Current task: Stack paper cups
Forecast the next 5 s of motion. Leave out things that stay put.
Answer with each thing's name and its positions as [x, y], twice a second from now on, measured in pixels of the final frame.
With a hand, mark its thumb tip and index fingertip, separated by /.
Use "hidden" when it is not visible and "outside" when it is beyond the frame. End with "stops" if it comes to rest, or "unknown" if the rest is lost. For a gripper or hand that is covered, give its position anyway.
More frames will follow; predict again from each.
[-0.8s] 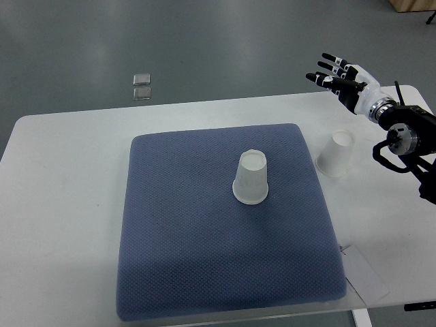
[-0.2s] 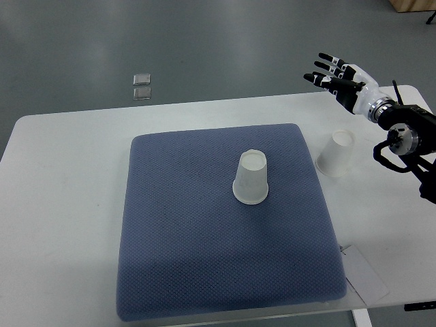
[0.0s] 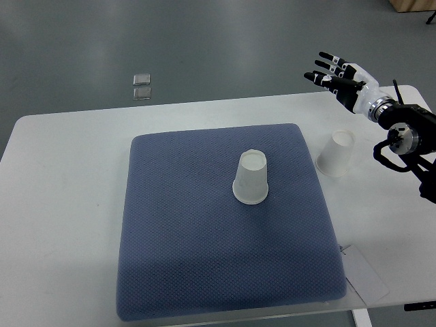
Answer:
white paper cup: [336, 154] [336, 154] [336, 154] [336, 154] [336, 154] [336, 154] [336, 154] [339, 153] [336, 83] [279, 92] [265, 119]
robot hand: [305, 75]/[315, 62] [305, 74]/[316, 61] [314, 82]/[328, 71] [330, 111]/[324, 86] [341, 144]/[314, 107] [341, 160]/[311, 126] [349, 163]/[323, 134] [345, 156]/[328, 138] [344, 87]/[326, 66] [291, 96]/[266, 77] [277, 121]/[250, 106]

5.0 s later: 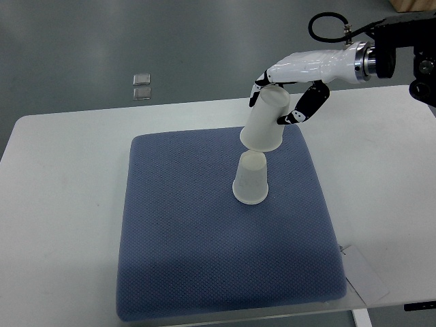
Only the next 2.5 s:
white paper cup: [265, 119] [257, 137] [255, 153] [252, 168] [251, 174] [251, 174]
robot hand: [277, 121]/[250, 106] [269, 138]/[242, 123] [276, 135]/[243, 110] [283, 133]/[244, 97] [305, 111]/[292, 86] [325, 89]/[339, 80]

